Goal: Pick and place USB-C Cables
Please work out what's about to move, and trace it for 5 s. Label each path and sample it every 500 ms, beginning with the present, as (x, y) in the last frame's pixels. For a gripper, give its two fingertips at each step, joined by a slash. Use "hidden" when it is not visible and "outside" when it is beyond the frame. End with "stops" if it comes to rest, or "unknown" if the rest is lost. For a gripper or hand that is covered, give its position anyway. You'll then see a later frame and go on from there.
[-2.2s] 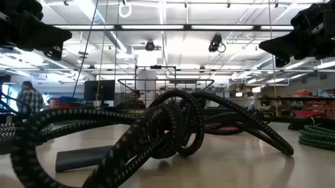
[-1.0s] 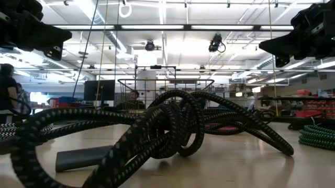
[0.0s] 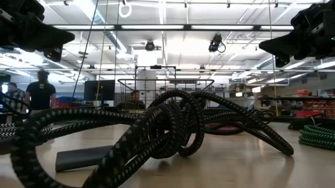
thin black coiled cable: (263, 116) (263, 116) (263, 116) (263, 116) (263, 116) (263, 116) (263, 116) (263, 116) (263, 116) (262, 114) (250, 89)
robot's left gripper: (75, 38)/(74, 38) (83, 26)/(83, 26) (81, 12)/(81, 11) outside outside outside outside stops
robot's right gripper: (259, 47)/(258, 48) (259, 42)/(258, 43) outside outside outside outside (280, 41)/(286, 43) (261, 91)/(270, 91) (255, 112)/(265, 112) (261, 128)/(270, 125) (263, 106)/(265, 106)

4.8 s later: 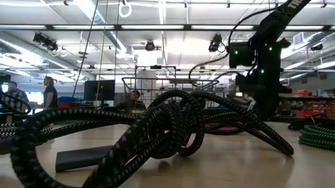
thin black coiled cable: (261, 112) (234, 53) (191, 30) (165, 31) (166, 65) (169, 88) (172, 100) (173, 104) (173, 107) (173, 108) hidden
robot's right gripper: (264, 119)/(266, 119) (239, 62)/(241, 63) (186, 13)/(187, 15) (164, 58)/(164, 60) (179, 96)/(179, 96) (194, 97)/(194, 97) (200, 109)/(199, 110) (201, 112)/(200, 113) (192, 97)/(190, 98) (184, 86)/(182, 88) (191, 101)/(190, 102)

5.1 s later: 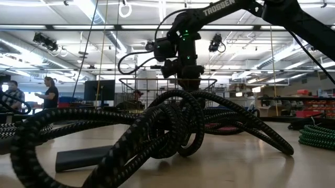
flat dark cable bundle: hidden hidden hidden hidden hidden hidden hidden hidden hidden (71, 114) (114, 59)
robot's left gripper: outside outside outside (74, 40)/(82, 42) (52, 82)/(61, 85) (65, 102)/(74, 103) (70, 109)/(83, 109) (69, 112)/(83, 112) (68, 123)/(78, 126) (72, 112)/(73, 112) (116, 39)/(116, 39)
robot's right gripper: (192, 102)/(190, 103) (185, 85)/(183, 86) (182, 39)/(184, 40) outside outside outside stops

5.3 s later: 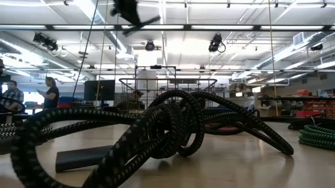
flat dark cable bundle: (141, 26) (163, 67) (172, 94) (169, 102) (169, 104) hidden hidden hidden hidden hidden hidden
robot's left gripper: (141, 29)/(142, 28) (169, 74)/(169, 74) (169, 101)/(169, 101) (167, 104)/(167, 103) (168, 103)/(168, 103) (171, 97)/(172, 96) (167, 41)/(169, 36) outside outside stops
robot's right gripper: outside outside outside outside outside outside outside (251, 21)/(252, 28) (257, 82)/(261, 88) (241, 98)/(251, 104) (246, 100)/(254, 105)

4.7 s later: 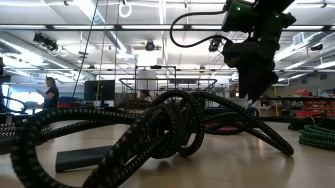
black looped cable bundle: (246, 116) (246, 116) (246, 116) (247, 116) (250, 116) (244, 108) (231, 86) (217, 64) (207, 36) (202, 1) (201, 9)
robot's right gripper: (241, 98)/(250, 104) (248, 100)/(254, 104) (244, 100)/(247, 102) (241, 98)/(250, 104) (256, 101)/(265, 106) (241, 110)/(251, 114) (240, 120)/(245, 122) (235, 103)/(235, 103) (209, 23)/(209, 23) outside (204, 1)/(204, 1)

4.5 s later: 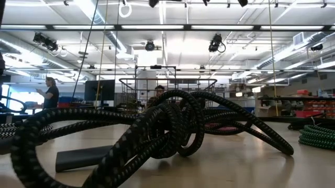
black looped cable bundle: (202, 1) (201, 9) (199, 33) (192, 105) stops
robot's left gripper: outside outside (196, 10)/outside (197, 8)/(197, 8) (181, 6)/(181, 5) outside stops
robot's right gripper: outside (204, 1)/(204, 1) outside outside (231, 20)/(231, 20) (238, 64)/(243, 69) (231, 101)/(237, 102) (232, 109)/(233, 107) (238, 108)/(229, 104) (232, 108)/(222, 104) (234, 121)/(223, 116)

